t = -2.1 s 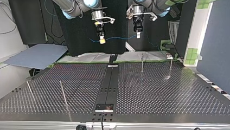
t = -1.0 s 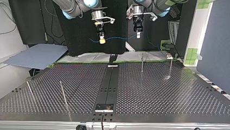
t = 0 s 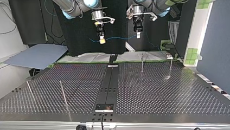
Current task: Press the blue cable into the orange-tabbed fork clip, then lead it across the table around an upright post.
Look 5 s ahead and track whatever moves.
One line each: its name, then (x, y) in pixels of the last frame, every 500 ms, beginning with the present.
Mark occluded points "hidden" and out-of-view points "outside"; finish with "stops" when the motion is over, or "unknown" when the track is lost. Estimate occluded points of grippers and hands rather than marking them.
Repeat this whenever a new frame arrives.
blue cable: (127, 39) (127, 39) (127, 39) (127, 39) (127, 39) (127, 37) (128, 34) (128, 34) (128, 35) (129, 39) (129, 43)
robot's right gripper: (103, 41) (103, 41) (103, 41) (103, 41) (103, 41) (104, 40) (105, 36) (105, 36) (105, 36) (107, 43) (106, 49)

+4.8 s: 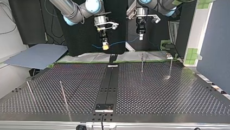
blue cable: (128, 42) (130, 45) (132, 46) (133, 47) (133, 49) (133, 51) (133, 51) (133, 51) (131, 52) (130, 54) (130, 54)
robot's left gripper: (141, 39) (143, 42) (144, 45) (147, 46) (150, 53) (150, 54) (150, 53) (149, 52) (148, 54) (148, 56) (149, 56)
robot's right gripper: (106, 47) (108, 49) (111, 49) (113, 50) (112, 52) (111, 53) (111, 52) (111, 52) (109, 53) (108, 54) (107, 53)

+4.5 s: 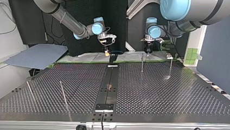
robot's left gripper: (148, 56) (149, 56) (149, 56) (148, 57) (148, 60) (151, 63) (151, 62) (151, 57) (149, 50) (147, 48) (145, 49)
robot's right gripper: (108, 54) (107, 53) (107, 52) (106, 52) (105, 53) (103, 57) stops

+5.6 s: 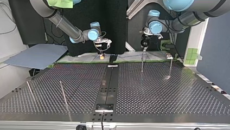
robot's left gripper: (144, 49) (145, 49) (144, 48) (140, 47) (137, 50) (137, 54) (135, 55) (136, 58) stops

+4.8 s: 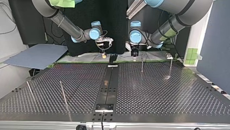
blue cable: (129, 56) (130, 56) (130, 56) (130, 56) (129, 56) (129, 56) (124, 58) (119, 60) (115, 63) (115, 67) (114, 72)
robot's left gripper: (135, 59) (134, 57) (135, 59) (135, 59) (134, 59) (134, 59) (126, 62) (115, 62) (115, 66) (117, 70) (120, 74)
robot's right gripper: (105, 56) (105, 55) (105, 55) (105, 55) (105, 55) (105, 55) (102, 60) (98, 67) (94, 73) (92, 75) (90, 77)

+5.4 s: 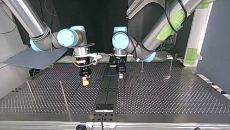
blue cable: (112, 75) (108, 80) (102, 85) (95, 90) (88, 93) (81, 95) (75, 97) (67, 96) (62, 96) (62, 94) (60, 93)
robot's left gripper: (121, 78) (121, 84) (120, 89) (118, 96) (114, 99) (106, 102) (100, 100) (91, 101) (86, 103) (85, 100) (86, 97)
robot's right gripper: (87, 81) (83, 84) (76, 87) (67, 90) (57, 91) (50, 92) (41, 93) (33, 93) (27, 93) (28, 90) (28, 88)

